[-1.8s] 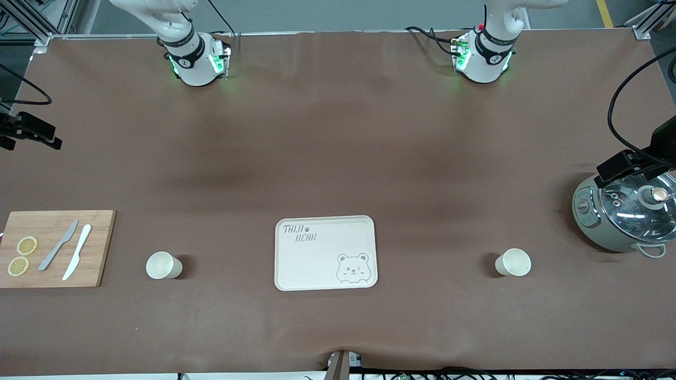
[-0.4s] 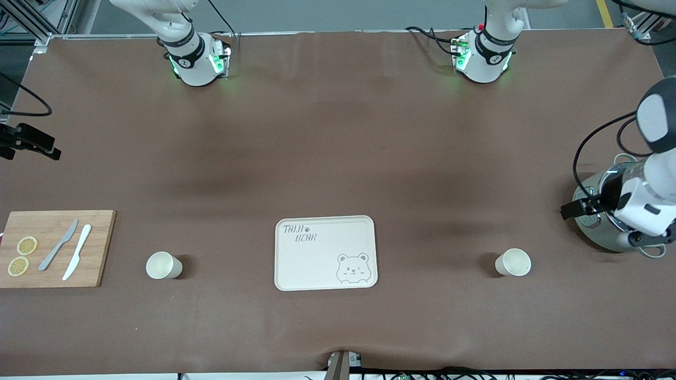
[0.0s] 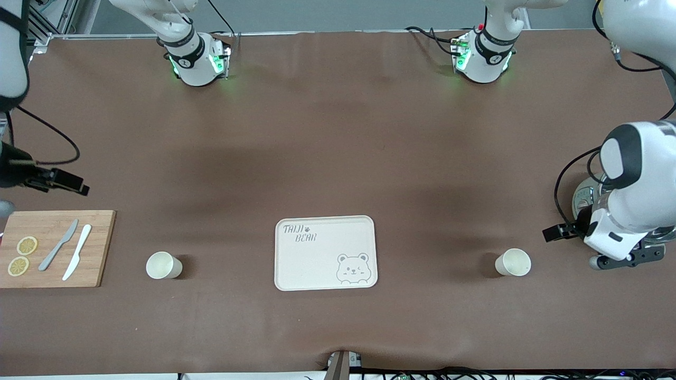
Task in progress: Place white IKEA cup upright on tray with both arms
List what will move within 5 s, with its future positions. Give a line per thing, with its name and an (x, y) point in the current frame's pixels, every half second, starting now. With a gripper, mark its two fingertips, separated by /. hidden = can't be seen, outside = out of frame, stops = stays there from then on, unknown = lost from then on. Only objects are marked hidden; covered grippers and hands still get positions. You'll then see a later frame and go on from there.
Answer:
white cup: (164, 266) (164, 266) (164, 266) (164, 266) (164, 266) (164, 266) (164, 266) (163, 267) (163, 268) (164, 268) (192, 270)
white cup: (513, 263) (513, 263) (513, 263) (513, 263) (513, 264) (515, 267) (515, 271) (487, 269) (445, 261) (403, 254) (371, 245)
robot's left gripper: (547, 239)/(582, 232) (535, 255)/(567, 249) (522, 264)/(552, 259) (512, 266)/(539, 261) (520, 265)/(527, 264) (522, 266)/(523, 265) (531, 274)/(532, 274) (497, 268)/(499, 268) (450, 259)/(451, 259) (411, 251)/(412, 250) (378, 242)/(379, 241)
robot's right gripper: (51, 189)/(87, 192) (79, 236)/(111, 240) (100, 263)/(130, 267) (113, 272)/(142, 276) (132, 271)/(160, 275) (130, 269)/(157, 273) (134, 266)/(161, 269) (143, 268)/(156, 269) (150, 269)/(151, 269) (154, 265)/(155, 265) (182, 264)/(183, 265)

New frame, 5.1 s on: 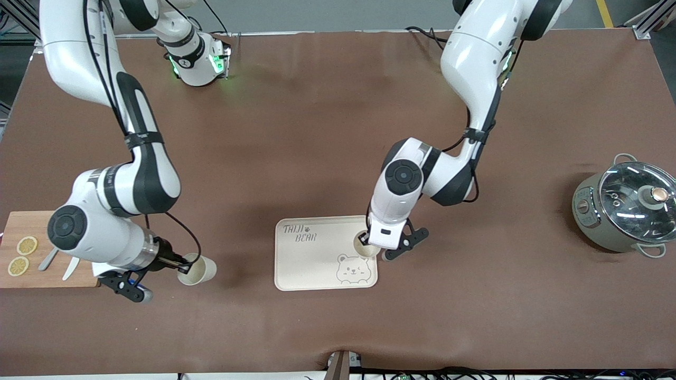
white cup: (198, 270) (227, 275) (258, 276) (277, 269) (283, 267) stops
robot's left gripper: (375, 241)/(376, 240) (366, 236)/(367, 235) (359, 242)/(373, 233) (362, 254)/(387, 238) (385, 254)/(413, 236) (435, 249)/(465, 231) (488, 237)/(522, 222) (538, 215)/(575, 206) (578, 199)/(617, 194) (592, 199)/(634, 194) (601, 194)/(644, 189)
robot's right gripper: (187, 264)/(188, 265) (218, 267)/(219, 267) (254, 270)/(255, 271) (272, 263)/(273, 264) (275, 261)/(276, 262) (269, 259)/(282, 269) (232, 209)/(261, 225) (128, 114)/(170, 122) (66, 105)/(112, 106) (68, 119)/(111, 118) (61, 117)/(102, 113)

